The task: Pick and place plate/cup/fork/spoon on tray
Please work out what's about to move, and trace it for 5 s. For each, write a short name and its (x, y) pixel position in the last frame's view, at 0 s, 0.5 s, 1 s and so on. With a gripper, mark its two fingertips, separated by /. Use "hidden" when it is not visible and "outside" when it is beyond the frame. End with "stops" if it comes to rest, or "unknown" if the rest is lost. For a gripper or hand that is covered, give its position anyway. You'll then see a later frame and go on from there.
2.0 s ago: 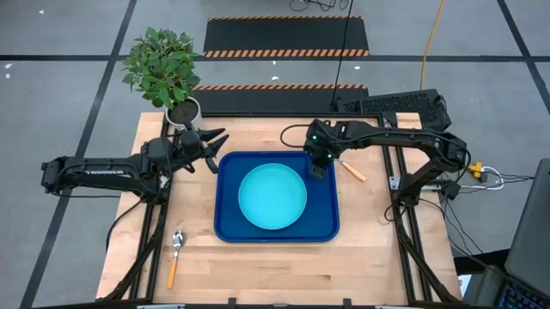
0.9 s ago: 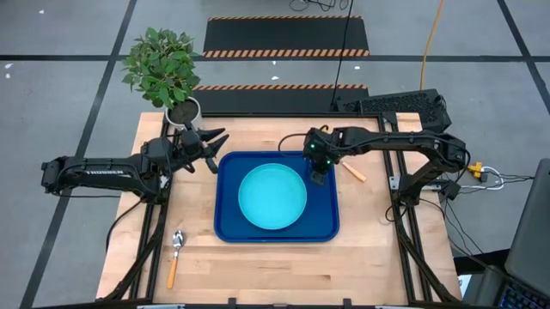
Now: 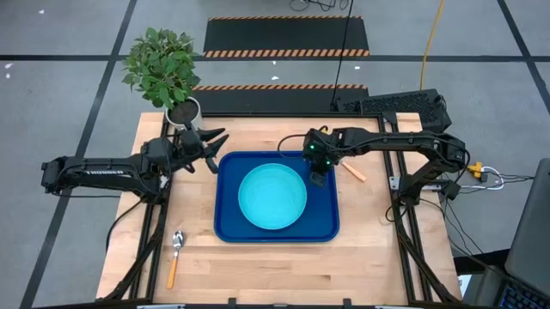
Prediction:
robot's right gripper: (309, 172)/(311, 167) (310, 172)/(312, 166) (310, 169)/(313, 163) (303, 181)/(305, 175) (298, 206)/(299, 200) (296, 201)/(296, 201) (301, 202)/(301, 202) (307, 203)/(307, 203) (311, 205)/(311, 205) (310, 206)/(310, 206) (317, 182)/(317, 182)

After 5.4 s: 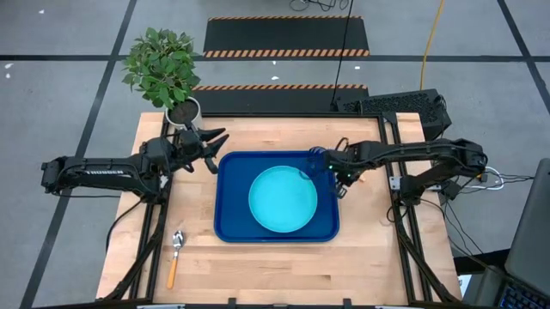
fork with wooden handle: (347, 167) (347, 167) (347, 167) (346, 167) (346, 167) (347, 157) (341, 144) (331, 132) (325, 117) (304, 137) (303, 155)
robot's left gripper: (226, 129)/(229, 135) (225, 129)/(229, 134) (225, 128)/(229, 134) (225, 128)/(229, 134) (225, 128)/(229, 133) (225, 128)/(229, 133) (226, 129)/(230, 135) (230, 136)/(232, 142) (227, 125)/(230, 130) (249, 140)/(250, 147) (272, 147)/(272, 154)
robot's right gripper: (342, 179)/(342, 179) (348, 169)/(350, 166) (349, 171)/(353, 168) (346, 169)/(349, 165) (348, 170)/(349, 168) (348, 161)/(349, 160) (347, 148)/(348, 147) (332, 136)/(333, 134) (325, 120)/(326, 119) (305, 139)/(305, 137) (302, 160)/(302, 158)

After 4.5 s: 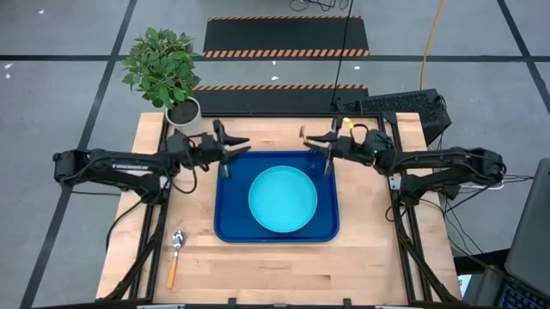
fork with wooden handle: (304, 137) (303, 155) (303, 161) (303, 150) (303, 138) (302, 133) (300, 139) (296, 144) stops
robot's left gripper: (249, 140)/(250, 147) (272, 147)/(272, 154) (293, 158)/(292, 165) (292, 144)/(294, 150) (288, 133)/(291, 139) (289, 136)/(292, 142) (289, 136)/(292, 142) (289, 136)/(292, 142) (291, 140)/(294, 146) stops
robot's right gripper: (305, 139)/(305, 137) (302, 160)/(302, 158) (300, 165)/(299, 163) (302, 140)/(303, 138) (310, 133)/(311, 131) (306, 134)/(308, 132) (302, 139)/(303, 137) (298, 144)/(299, 142) stops

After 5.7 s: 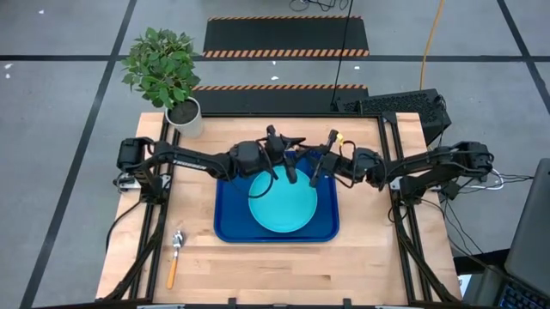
fork with wooden handle: (296, 144) (296, 145) (296, 147) (282, 152) (263, 161) (244, 170) (238, 177) (234, 185) (231, 192) (232, 195) (235, 197)
robot's left gripper: (306, 141)/(310, 151) (305, 143)/(307, 147) (306, 146)/(307, 148) (290, 144)/(291, 146) (280, 158)/(280, 160) (253, 165)/(254, 166) (242, 184)/(242, 185) (239, 194)/(239, 194) (238, 195)/(239, 196) (237, 193)/(241, 196) (238, 197)/(241, 200)
robot's right gripper: (297, 147)/(297, 145) (298, 144)/(299, 143) (297, 146)/(301, 139) (301, 139)/(312, 125) (302, 138)/(312, 125) (302, 137)/(313, 124) (299, 142)/(309, 128) stops

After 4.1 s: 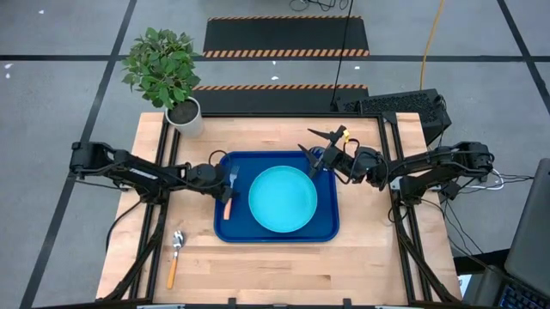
robot's left gripper: (238, 194)/(239, 195) (237, 194)/(241, 197) (237, 197)/(239, 200) (211, 190)/(218, 194) (192, 219)/(200, 223) (181, 255)/(191, 259) (171, 264)/(181, 268) (172, 262)/(182, 265) (164, 267)/(174, 270) (168, 263)/(172, 265) (168, 262)/(174, 265)
robot's right gripper: (299, 142)/(309, 128) (299, 142)/(308, 129) (299, 142)/(308, 129) (300, 140)/(309, 126) (302, 133)/(312, 120) (302, 126)/(312, 113) stops

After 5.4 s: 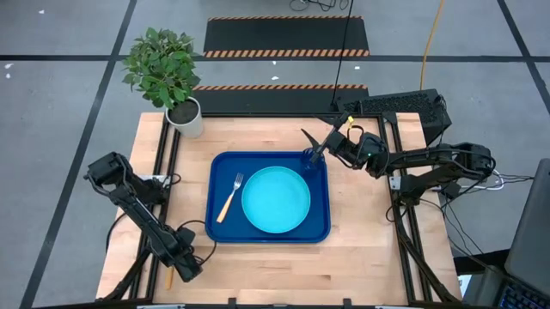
spoon with wooden handle: (174, 260) (180, 262) (190, 251) (198, 223) (210, 195) (214, 183) (219, 185) (222, 191) (223, 197) stops
robot's left gripper: (170, 259)/(182, 265) (181, 259)/(185, 261) (189, 252)/(191, 252) (195, 225)/(197, 226) (216, 199)/(218, 200) (216, 181)/(218, 182) (222, 188)/(224, 188) (220, 193)/(223, 194) (221, 196)/(225, 197) stops

